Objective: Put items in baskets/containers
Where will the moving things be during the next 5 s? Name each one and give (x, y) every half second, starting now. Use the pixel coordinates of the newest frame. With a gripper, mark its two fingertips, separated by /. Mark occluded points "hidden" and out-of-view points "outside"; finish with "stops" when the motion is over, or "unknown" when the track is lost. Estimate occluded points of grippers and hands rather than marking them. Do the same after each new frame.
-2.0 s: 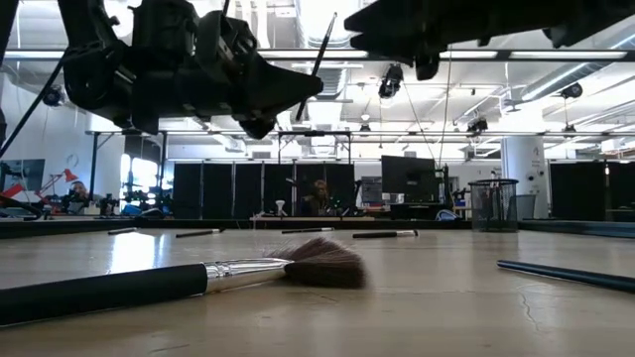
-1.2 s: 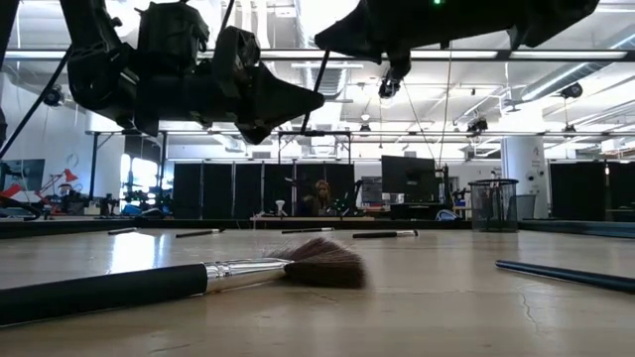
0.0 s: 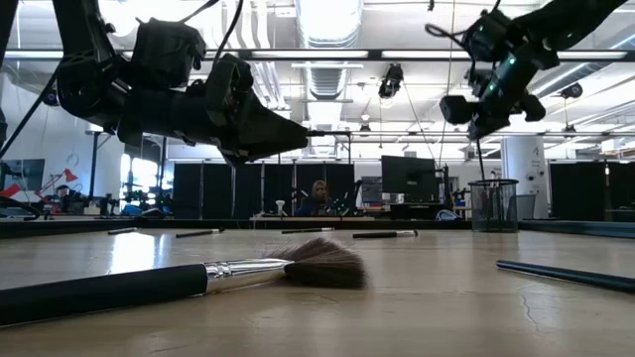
thin black fine-tip brush: (480, 159) (486, 186) (489, 199) stops
black brush with long silver ferrule: hidden hidden hidden hidden hidden hidden hidden (3, 251) (13, 237) (12, 244) (12, 249)
robot's left gripper: (303, 143)/(304, 134) (301, 150)/(302, 141) (296, 156)/(296, 147) (207, 161)/(206, 161) (66, 172)/(66, 171) outside outside outside (32, 216)/(32, 215) (68, 216)/(73, 212) (74, 236)/(80, 234)
robot's right gripper: (472, 141)/(473, 141) (476, 170)/(478, 170) (472, 152)/(481, 152) (449, 128)/(449, 128) (438, 125)/(438, 125) (435, 133)/(435, 133) stops

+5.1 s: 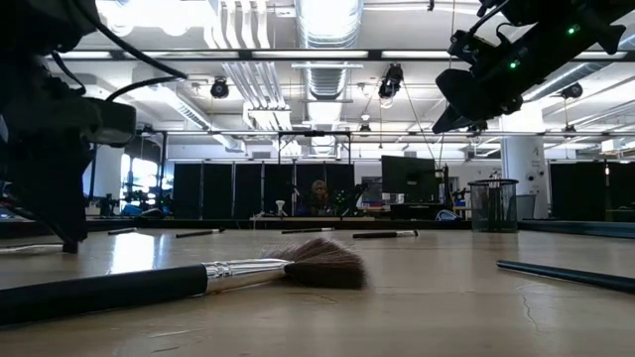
black brush with long silver ferrule: (12, 249) (12, 250) (12, 248) (135, 145) (218, 86) (253, 74) (288, 61) (300, 57) (387, 77) (474, 125) (478, 155)
robot's left gripper: (75, 236)/(81, 232) (76, 233)/(77, 230) (66, 251)/(66, 251) (190, 122)/(190, 122) (271, 1)/(271, 1) (308, 17)/(308, 17) (314, 6)/(314, 6) (314, 3)/(314, 3) (278, 19)/(277, 12) (268, 50)/(267, 44) (268, 56)/(267, 50)
robot's right gripper: (434, 132)/(434, 132) (434, 131)/(434, 131) (434, 131)/(434, 131) (432, 131)/(433, 131) (370, 96)/(370, 97) (321, 46)/(325, 59) (305, 18)/(309, 33) (301, 30)/(302, 31) (386, 60)/(386, 60) (469, 116)/(470, 116) (476, 159)/(477, 159)

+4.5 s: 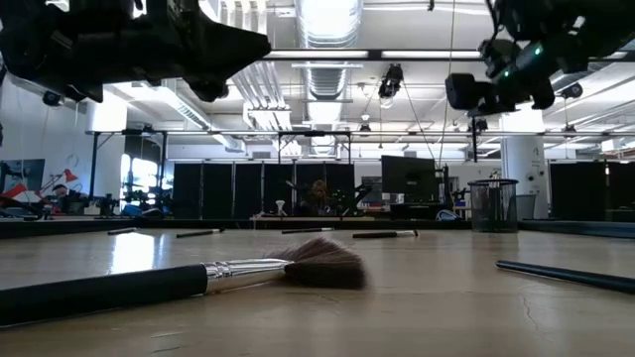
black brush with long silver ferrule: (474, 125) (478, 155) (481, 194) (488, 202) stops
thick black fluffy makeup brush: hidden hidden hidden hidden hidden hidden hidden hidden hidden (632, 250) (592, 208)
robot's left gripper: (268, 50)/(267, 44) (268, 56)/(267, 50) (268, 59)/(267, 54) (268, 69)/(267, 64) (267, 82)/(266, 77) (267, 88)/(266, 83) (265, 100)/(263, 96) (263, 108)/(262, 103) (260, 117)/(258, 111) (257, 125)/(256, 120) (257, 124)/(256, 119)
robot's right gripper: (469, 116)/(470, 116) (476, 159)/(477, 159) (474, 158)/(485, 157) (477, 136)/(478, 136) (483, 141)/(484, 141) outside outside outside outside outside (583, 221)/(583, 221)

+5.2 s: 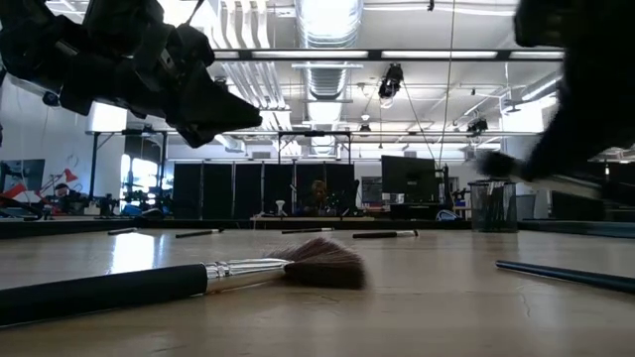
thick black fluffy makeup brush: (570, 184) (433, 122) (449, 132) (475, 147) (484, 171) (490, 196) (492, 202) stops
slim black small-headed brush: (200, 233) (200, 233) (200, 233) (200, 233) (200, 233) (200, 233) (200, 233) (200, 233) (200, 233) (200, 233) (216, 212)
robot's left gripper: (259, 120)/(257, 114) (243, 101)/(242, 98) (244, 97)/(244, 96) (243, 101)/(242, 100) (243, 101)/(242, 100) (243, 102)/(242, 100) (240, 120)/(239, 119) (249, 148)/(249, 148) (211, 198)/(213, 198) (213, 222)/(223, 223) (217, 231)/(218, 231)
robot's right gripper: (525, 180)/(525, 181) (396, 97)/(397, 98) (423, 104)/(425, 105) (467, 131)/(469, 131) (474, 161)/(476, 161) (470, 164)/(478, 164) (446, 130)/(446, 130) (395, 127)/(395, 127) (364, 161)/(364, 161) (353, 158)/(353, 158) (354, 159)/(354, 159)

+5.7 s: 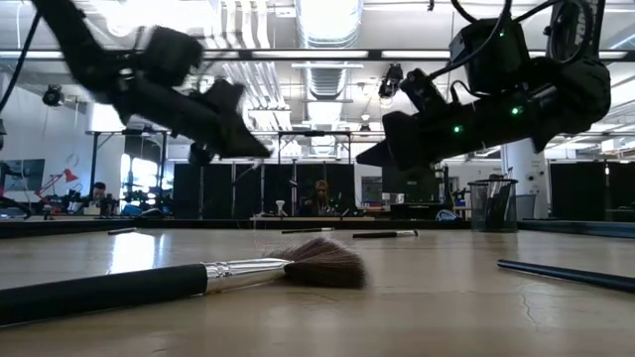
slim black small-headed brush: (240, 178) (269, 144) (287, 122) (312, 124) (372, 130) (433, 136) (471, 150) (476, 177) (481, 199) stops
robot's left gripper: (266, 151)/(266, 151) (296, 94)/(296, 94) (308, 77)/(308, 77) (309, 75)/(309, 75) (285, 84)/(285, 84) (263, 121)/(263, 121) (262, 130)/(262, 130) (261, 135)/(261, 135) (261, 135)/(261, 135) (260, 140)/(260, 140) (186, 156)/(186, 156)
robot's right gripper: (355, 162)/(355, 162) (307, 127)/(310, 130) (286, 89)/(295, 100) (290, 94)/(291, 95) (305, 113)/(305, 113) (413, 115)/(413, 116) (475, 124)/(476, 124) (473, 163)/(473, 163) (474, 169)/(480, 170) (457, 154)/(464, 155) (444, 132)/(445, 132)

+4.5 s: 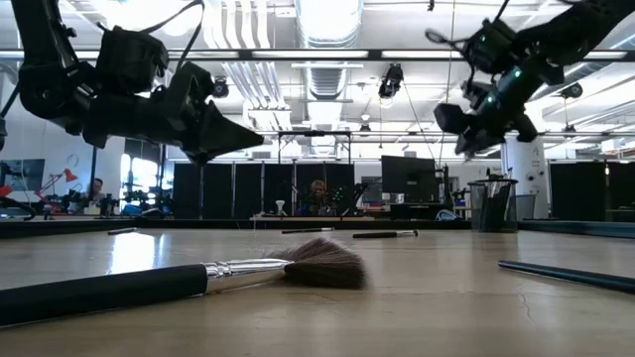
slim black and silver brush: (123, 231) (123, 231) (123, 231) (123, 231) (122, 231) (131, 232) (135, 232) (161, 235) (190, 228) (222, 170) (257, 79)
robot's left gripper: (260, 140)/(260, 140) (186, 156)/(186, 156) (160, 181)/(160, 181) (128, 213)/(136, 216) (121, 224)/(127, 227) (132, 226)/(135, 227) (127, 239)/(129, 241) (142, 248)/(142, 248) (194, 224)/(194, 224) (224, 195)/(224, 195) (273, 75)/(273, 75)
robot's right gripper: (457, 154)/(464, 155) (444, 132)/(445, 132) (443, 126)/(444, 126) (442, 125)/(442, 125) (444, 131)/(444, 131) (442, 129)/(442, 129) (440, 129)/(440, 129) (408, 109)/(409, 109) (370, 120)/(371, 121) (322, 139)/(328, 144) (331, 57)/(335, 71)

